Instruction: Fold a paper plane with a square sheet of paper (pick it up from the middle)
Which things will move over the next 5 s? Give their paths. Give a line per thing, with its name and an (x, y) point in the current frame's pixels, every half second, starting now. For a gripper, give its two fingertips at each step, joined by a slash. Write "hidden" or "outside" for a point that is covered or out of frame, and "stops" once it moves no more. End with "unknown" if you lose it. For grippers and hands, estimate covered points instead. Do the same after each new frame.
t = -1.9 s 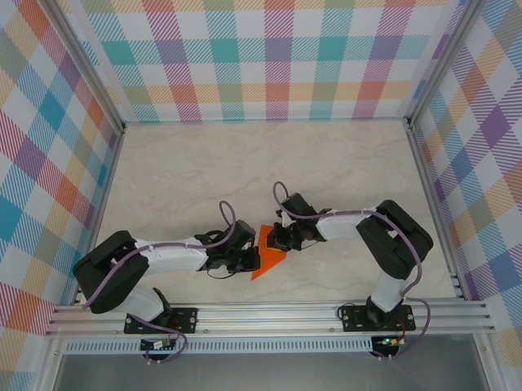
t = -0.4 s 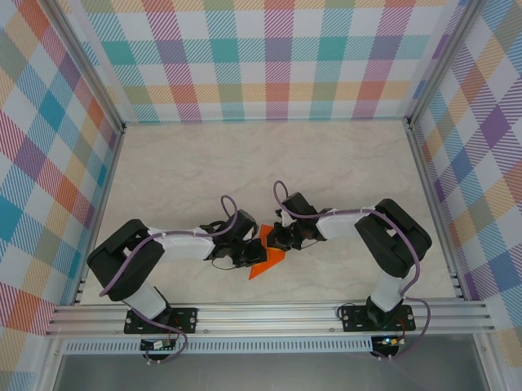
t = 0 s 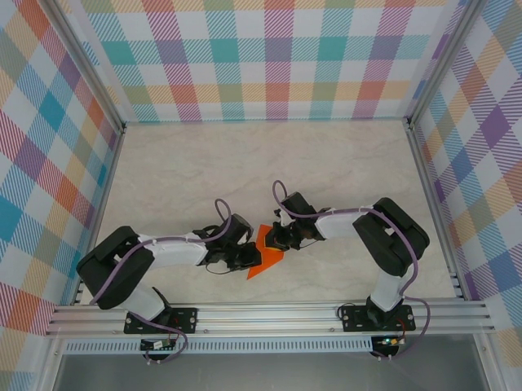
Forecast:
robot's left gripper: (257, 264)/(259, 263) (250, 267)/(253, 266) (253, 271)/(256, 270) (244, 276)/(248, 276) (253, 267)/(257, 266) (250, 275)/(254, 274) (237, 282)/(241, 281) (229, 262)/(235, 261) (242, 254)/(251, 253) (248, 251)/(256, 251) (247, 253)/(255, 252)
robot's right gripper: (266, 247)/(267, 248) (266, 247)/(266, 248) (266, 247)/(266, 248) (265, 247)/(266, 248) (265, 248)/(266, 248) (265, 248)/(266, 248) (264, 247)/(266, 248) (271, 238)/(276, 239) (290, 245)/(300, 249) (281, 246)/(290, 252) (277, 250)/(286, 256)

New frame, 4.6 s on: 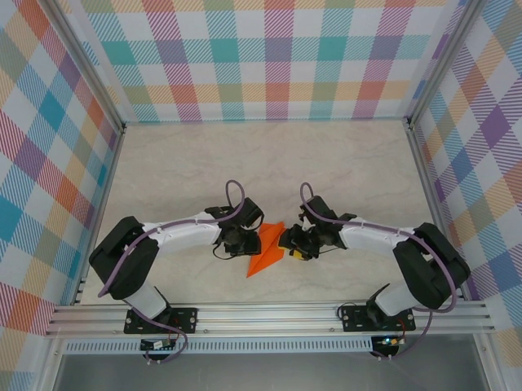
robot's right gripper: (280, 247)/(290, 253) (277, 250)/(286, 256) (278, 251)/(285, 256) (278, 251)/(285, 256) (275, 249)/(282, 254) (277, 249)/(284, 253) (277, 249)/(284, 254) (277, 250)/(284, 254) (277, 249)/(283, 254) (276, 248)/(283, 254) (271, 244)/(278, 249)

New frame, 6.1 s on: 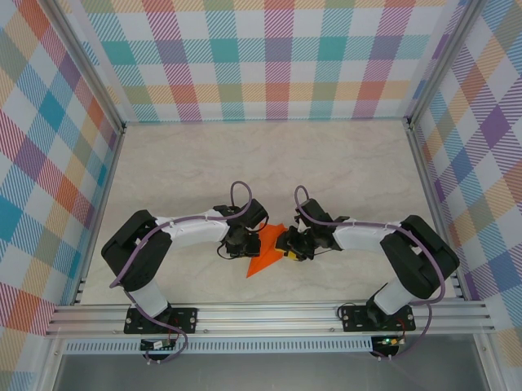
orange folded paper: (268, 246) (268, 246) (268, 246) (267, 246) (267, 246) (267, 246) (267, 246) (267, 246) (269, 246) (272, 244) (271, 236)
robot's left gripper: (248, 255)/(254, 255) (248, 255)/(255, 255) (249, 256)/(255, 256) (249, 256)/(255, 256) (249, 256)/(256, 256) (249, 256)/(256, 256) (249, 256)/(256, 256) (249, 256)/(255, 256) (252, 256)/(258, 255) (262, 260)/(269, 259) (268, 257)/(270, 257)

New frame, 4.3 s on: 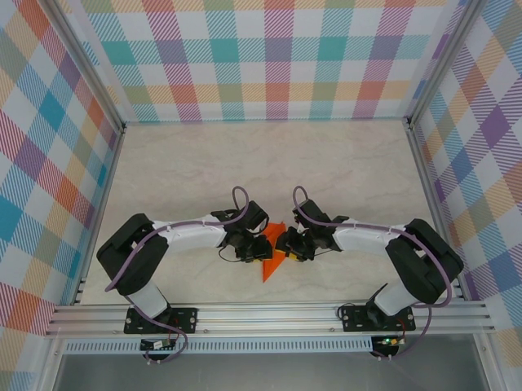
orange folded paper: (272, 247) (271, 239) (270, 232) (269, 224) (273, 212) (276, 205) (277, 203) (278, 203) (289, 205) (298, 212) (289, 223)
robot's left gripper: (263, 259)/(269, 258) (265, 259)/(270, 259) (269, 252)/(270, 252) (269, 235)/(270, 234) (274, 221)/(275, 220) (276, 216)/(277, 215) (277, 215)/(278, 213) (276, 215)/(278, 211) (259, 226)/(266, 218) (220, 237)/(231, 229) (186, 244)/(198, 233)
robot's right gripper: (277, 250)/(286, 255) (277, 249)/(285, 254) (284, 244)/(293, 250) (277, 232)/(292, 245) (282, 214)/(291, 229) (278, 207)/(282, 217) (278, 208)/(280, 214) (280, 210)/(281, 212) (290, 209)/(291, 210) (303, 216)/(304, 216) (291, 233)/(293, 231)

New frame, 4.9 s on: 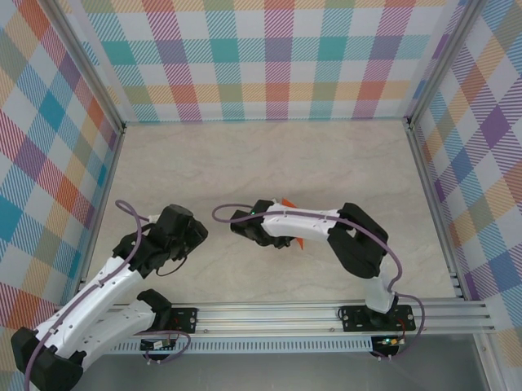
orange folded paper: (290, 221) (285, 232) (281, 239) (281, 239) (281, 239) (282, 239) (282, 239) (283, 238) stops
robot's left gripper: (189, 242)/(201, 231) (184, 244)/(196, 232) (190, 244)/(205, 232) (220, 243)/(234, 234) (239, 246)/(253, 239) (251, 245)/(265, 239) (260, 246)/(273, 239) (272, 245)/(281, 239) (278, 239)/(279, 238) stops
robot's right gripper: (296, 228)/(297, 227) (281, 250)/(287, 244) (259, 262)/(284, 249) (284, 244)/(289, 244) (284, 246)/(287, 247) (290, 250)/(293, 251) (290, 249)/(293, 250) (291, 249)/(293, 250) (293, 241)/(300, 244) (286, 259)/(297, 253) (284, 251)/(291, 246)

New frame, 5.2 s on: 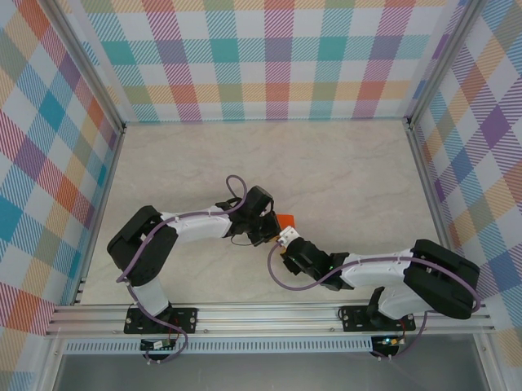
robot's left gripper: (280, 235)/(280, 235) (270, 238)/(279, 234) (257, 230)/(269, 223) (265, 232)/(272, 227) (276, 233)/(282, 229) (282, 235)/(289, 231) stops
robot's right gripper: (285, 251)/(290, 246) (285, 251)/(285, 251) (280, 253)/(281, 253) (285, 252)/(285, 252) (286, 251)/(286, 251) (285, 250)/(286, 251) (286, 255)/(291, 257) (289, 259)/(294, 260) (288, 258)/(289, 258) (286, 262)/(287, 263) (290, 271)/(290, 272)

